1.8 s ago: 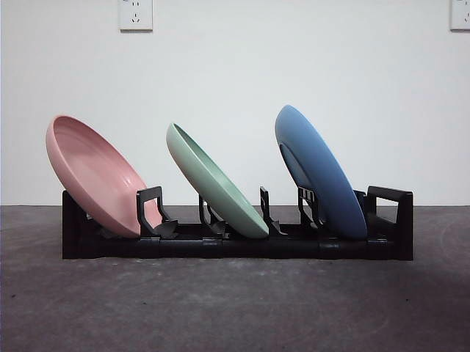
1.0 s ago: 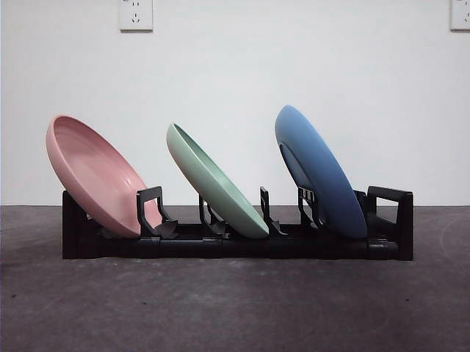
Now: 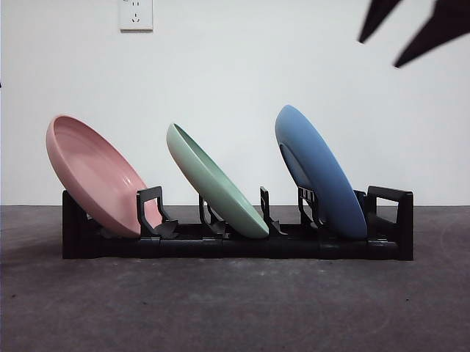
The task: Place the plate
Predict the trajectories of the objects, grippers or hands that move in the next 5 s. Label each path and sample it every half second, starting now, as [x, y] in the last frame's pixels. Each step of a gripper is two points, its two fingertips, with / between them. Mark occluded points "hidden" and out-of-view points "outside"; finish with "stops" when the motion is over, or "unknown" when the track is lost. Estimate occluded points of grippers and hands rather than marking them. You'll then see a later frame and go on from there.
blue plate: [322, 172] [322, 172] [322, 173] [312, 114] [287, 58] [278, 121] [241, 284] [237, 295] stops
pink plate: [104, 177] [104, 177] [104, 177] [104, 177] [104, 177] [104, 177] [104, 177] [104, 177] [104, 177] [100, 174] [81, 130]
left gripper: outside outside [8, 85]/[14, 79] [10, 84]/[15, 78] [12, 82]/[17, 77] [13, 82]/[18, 76] outside [16, 76]/[22, 73] [32, 76]/[76, 65] [47, 118]/[67, 121] [25, 90]/[38, 95]
right gripper: [361, 42]/[396, 67] [312, 84]/[343, 97] [276, 120]/[295, 120] [275, 59]/[287, 56] outside [264, 96]/[273, 81] [233, 301]/[245, 281] [103, 168]/[157, 154] outside outside outside

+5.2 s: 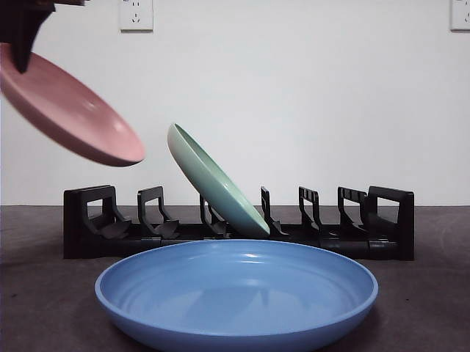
pink plate: [70, 106] [53, 67] [37, 102] [95, 177] [206, 260] [225, 274] [229, 279] stops
green plate: [216, 182] [216, 182] [216, 182] [216, 182] [216, 182] [216, 182] [216, 182] [216, 182] [215, 182] [214, 181] [208, 142]
left gripper: [10, 68]/[23, 73] outside outside outside [88, 224]/[118, 230] [88, 260]/[147, 255] [22, 158]/[98, 133] outside outside outside outside
right gripper: outside outside outside outside outside outside outside [166, 39]/[214, 67] [142, 98]/[178, 109] [157, 126]/[173, 126] [158, 93]/[169, 90]

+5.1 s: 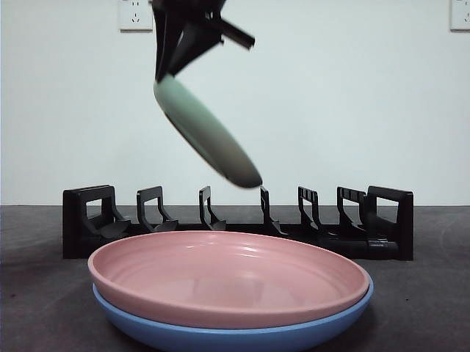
green plate: [207, 131] [188, 54] [188, 12] [206, 25] [258, 112] [263, 208] [232, 268] stops
right gripper: [158, 82]/[168, 79] outside outside outside outside [229, 192]/[238, 177] [209, 257]/[221, 241] [247, 52]/[277, 55] [430, 67]/[460, 60] [434, 56]/[439, 55] [434, 56]/[439, 55]

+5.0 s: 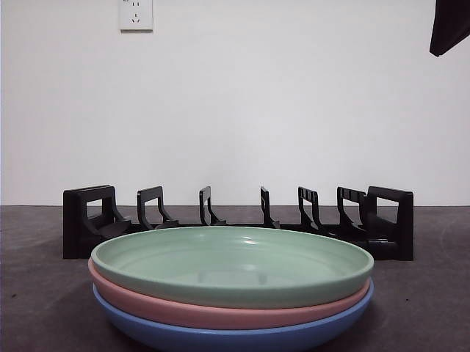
right gripper: [434, 56]/[439, 55] [434, 56]/[439, 55] [437, 51]/[442, 51] [458, 21]/[464, 21] outside outside outside outside outside outside outside

